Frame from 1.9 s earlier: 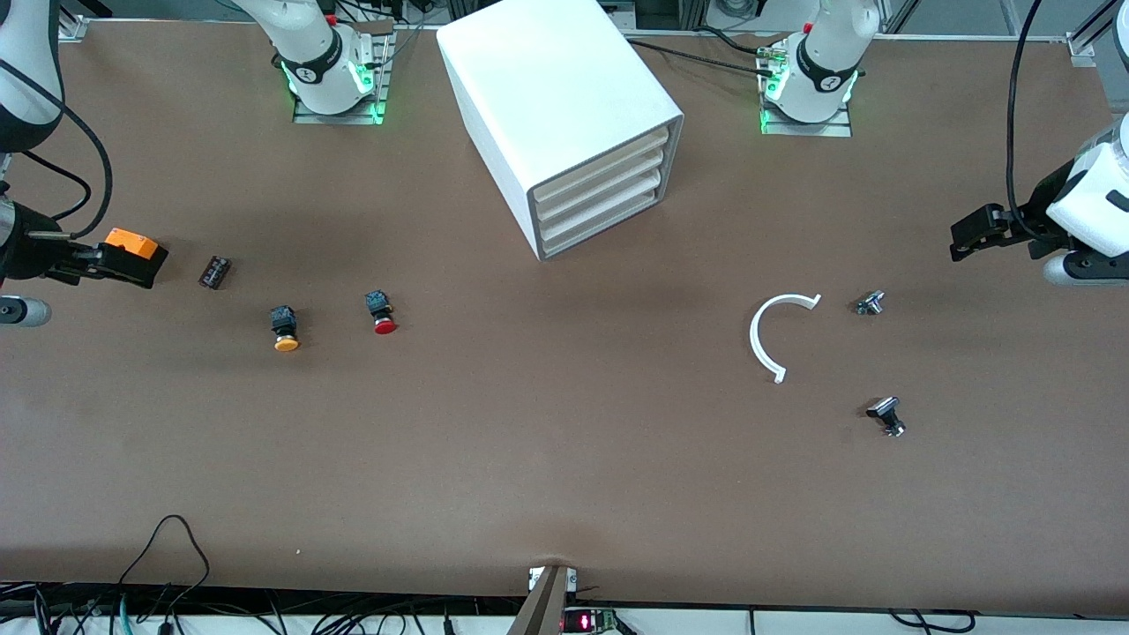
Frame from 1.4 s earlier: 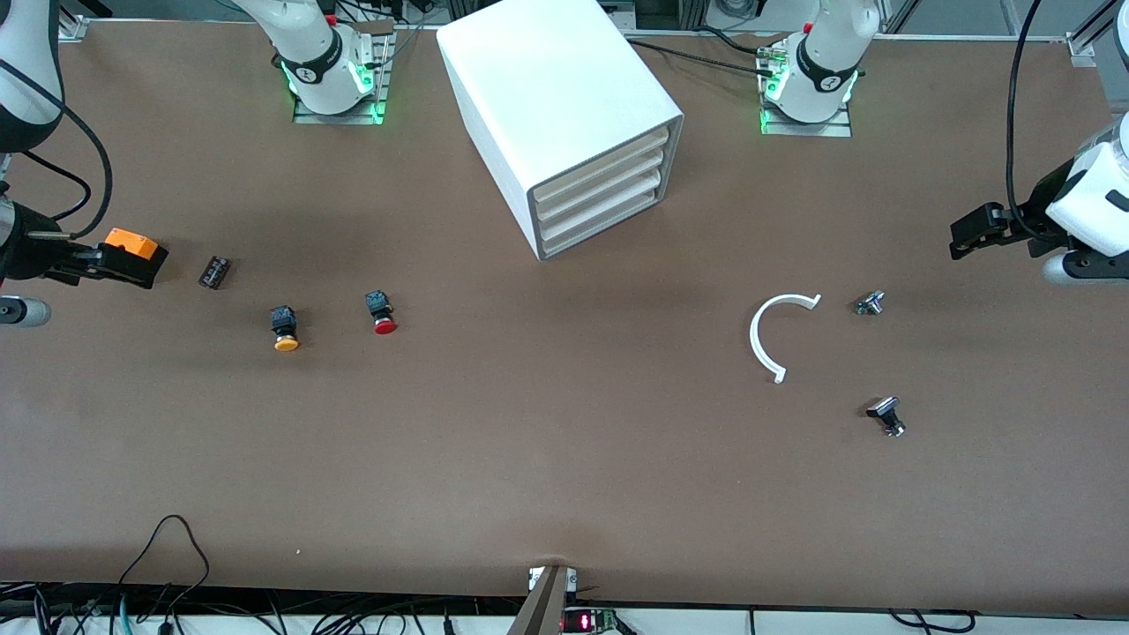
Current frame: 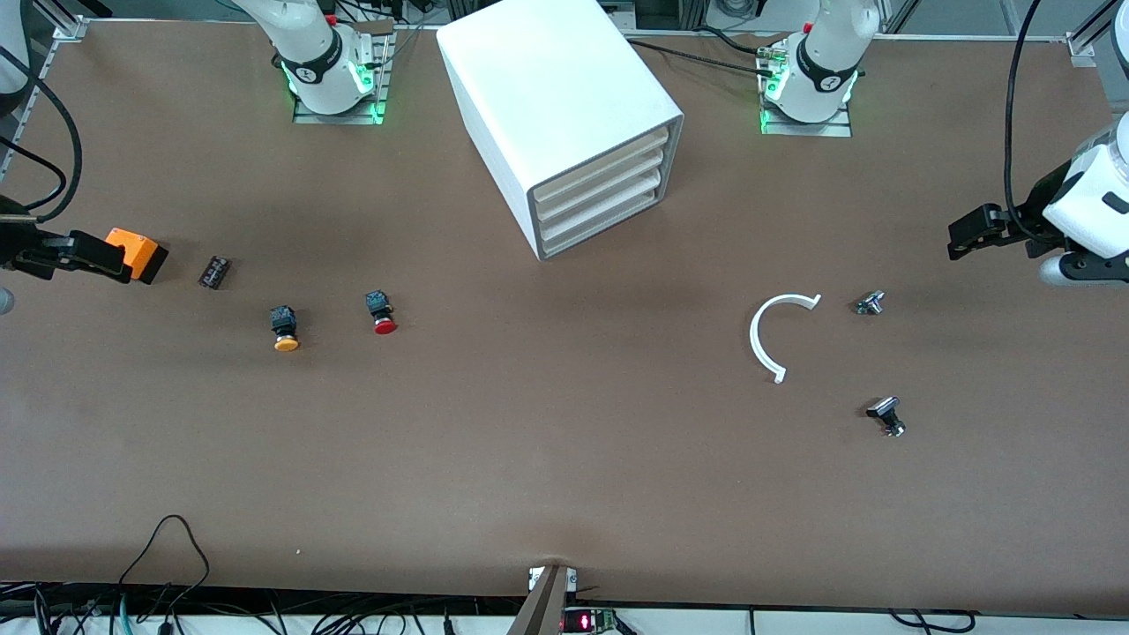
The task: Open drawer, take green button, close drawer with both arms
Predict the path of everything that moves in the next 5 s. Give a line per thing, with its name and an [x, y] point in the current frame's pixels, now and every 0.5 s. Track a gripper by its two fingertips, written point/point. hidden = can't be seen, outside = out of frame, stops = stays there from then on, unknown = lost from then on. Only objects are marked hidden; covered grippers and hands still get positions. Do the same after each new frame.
white drawer: [575, 178] [575, 178] [575, 178] [575, 178] [575, 178] [575, 178] [575, 178] [576, 179] [590, 201] [622, 251] [626, 258]
robot's left gripper: [952, 253]/[1024, 252] [928, 265]/[996, 265] [827, 274]/[877, 276] [726, 247]/[760, 256] [659, 214]/[682, 225] [636, 196]/[654, 216] [624, 190]/[636, 205] [618, 188]/[620, 192] [641, 232]/[644, 235] [671, 286]/[677, 292] [680, 303]/[707, 325]
robot's right gripper: [54, 272]/[125, 276] [56, 269]/[128, 273] [57, 269]/[128, 273] [64, 272]/[134, 275] [78, 281]/[146, 285] [75, 290]/[141, 295] [70, 308]/[136, 313] [78, 311]/[145, 313] [82, 315]/[150, 312] [81, 323]/[148, 303] [101, 325]/[161, 292]

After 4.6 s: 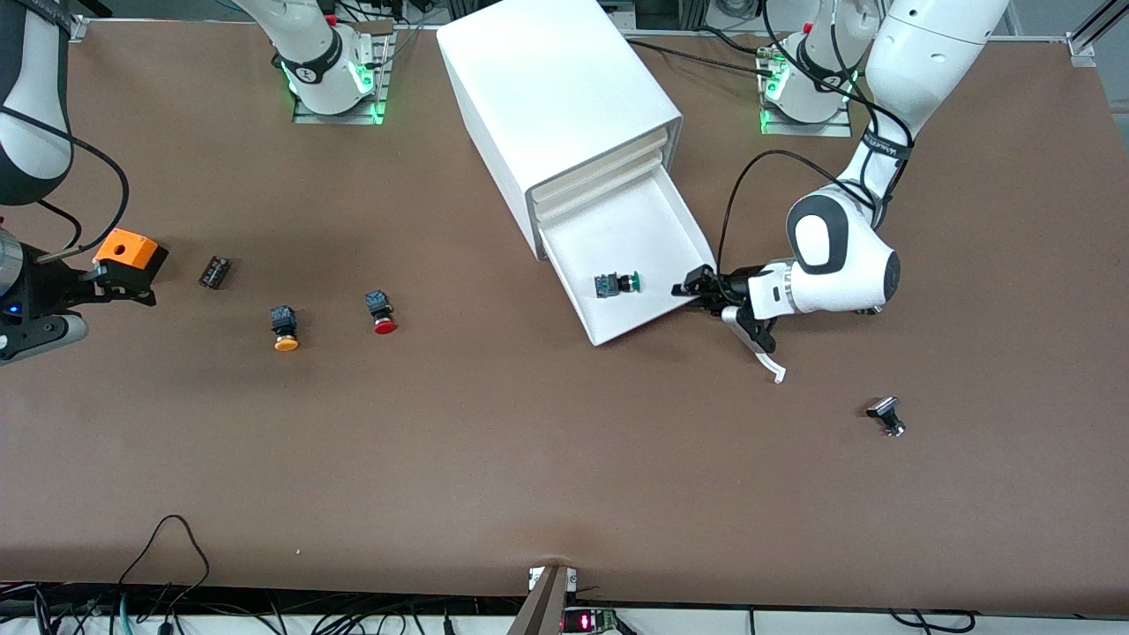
robot's left gripper: [673, 292]/[682, 301] [681, 304]/[708, 327] [764, 335]/[796, 360] [884, 302]/[930, 344] [964, 256]/[1032, 289] [968, 243]/[1040, 261] stops
robot's right gripper: [82, 321]/[149, 301] [110, 327]/[168, 291] [222, 330]/[266, 278] [333, 309]/[357, 248] [465, 270]/[472, 210] [533, 267]/[531, 212] [580, 276]/[576, 224] [601, 286]/[595, 238] [607, 297]/[602, 251] [609, 305]/[604, 261] [607, 308]/[605, 266]

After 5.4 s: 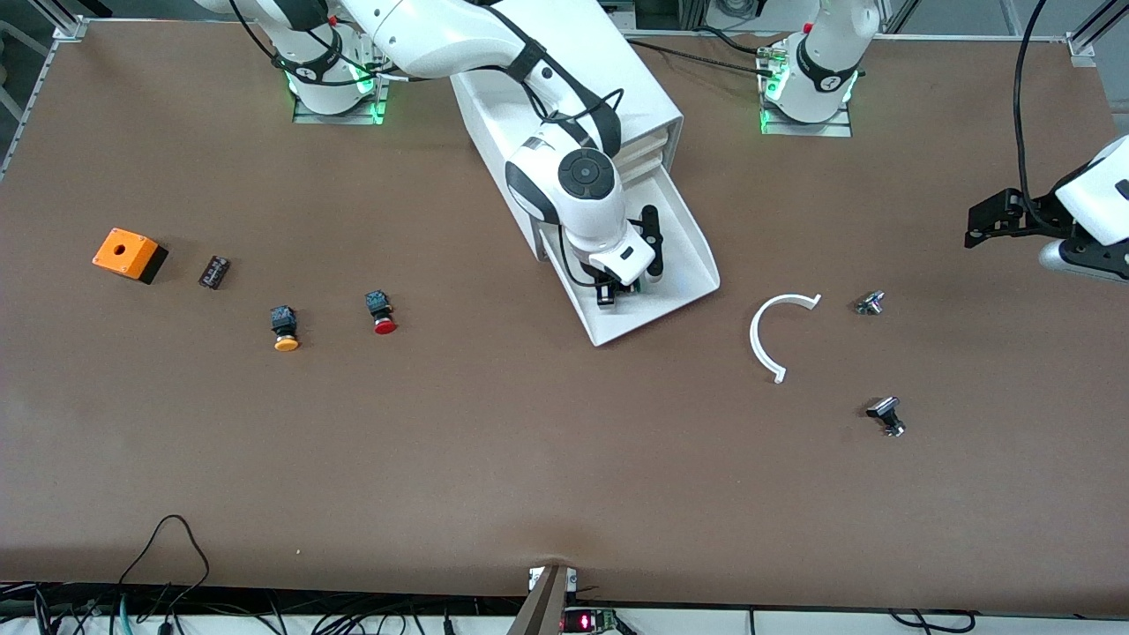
green push button: [617, 284] [605, 292] [588, 303] [560, 320] [467, 376] [375, 422] [353, 422] [357, 415] stops
robot's left gripper: [969, 242]/[1042, 257] [969, 242]/[1041, 257] [969, 242]/[1041, 257] [969, 241]/[1041, 256] [968, 243]/[1040, 255] [967, 250]/[1037, 254] [953, 261]/[1020, 265] [911, 283]/[971, 290] [821, 314]/[875, 315] [732, 354]/[778, 343] [683, 350]/[724, 333]
robot's right gripper: [608, 305]/[606, 274] [608, 303]/[607, 284] [614, 300]/[615, 280] [544, 331]/[552, 310] [447, 380]/[461, 361] [351, 427]/[366, 407] [341, 430]/[348, 409] [343, 423]/[347, 403] [338, 430]/[347, 395] [334, 438]/[353, 390] [326, 425]/[346, 370]

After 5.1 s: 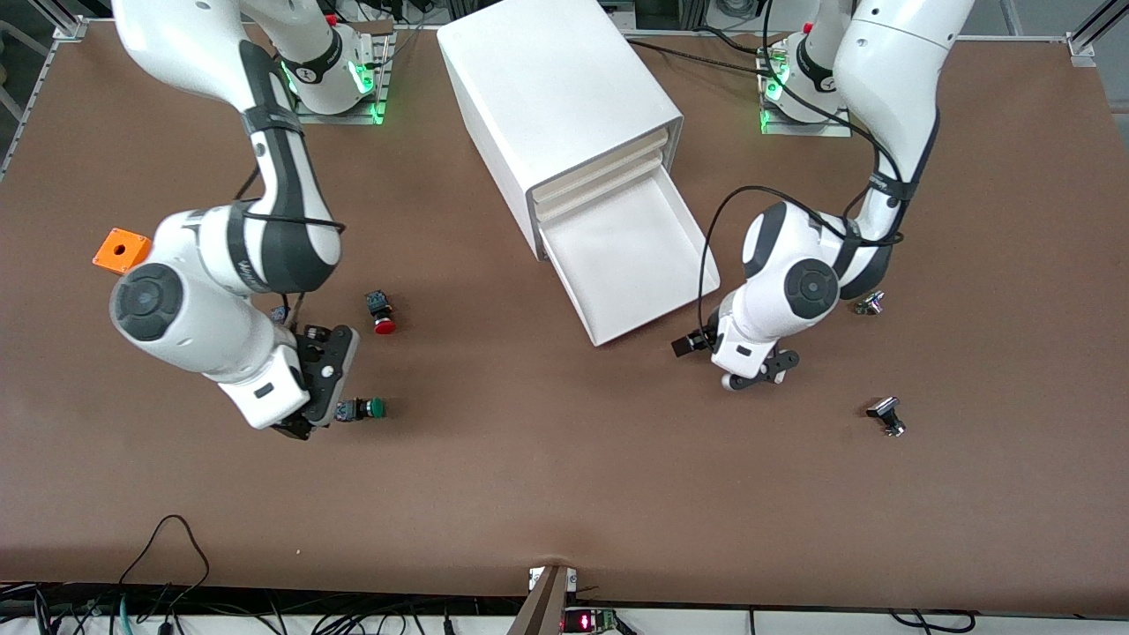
white drawer: [626, 258] [621, 249] [591, 201] [577, 180] stops
robot's left gripper: [678, 346]/[719, 329] [652, 319]/[693, 304] [614, 261]/[654, 250] [608, 224]/[649, 215] [609, 223]/[651, 214] [693, 317]/[729, 296] [798, 303]/[843, 292] [916, 238]/[985, 227] [945, 251]/[1018, 246] [945, 247]/[1016, 246] [940, 241]/[1011, 240]
robot's right gripper: [320, 422]/[340, 367] [296, 412]/[321, 354] [344, 382]/[388, 333] [306, 358]/[364, 339] [236, 325]/[299, 328] [106, 309]/[173, 314] [43, 225]/[116, 232] [22, 206]/[96, 217] [52, 219]/[120, 229] [77, 206]/[142, 215] [80, 208]/[146, 216]

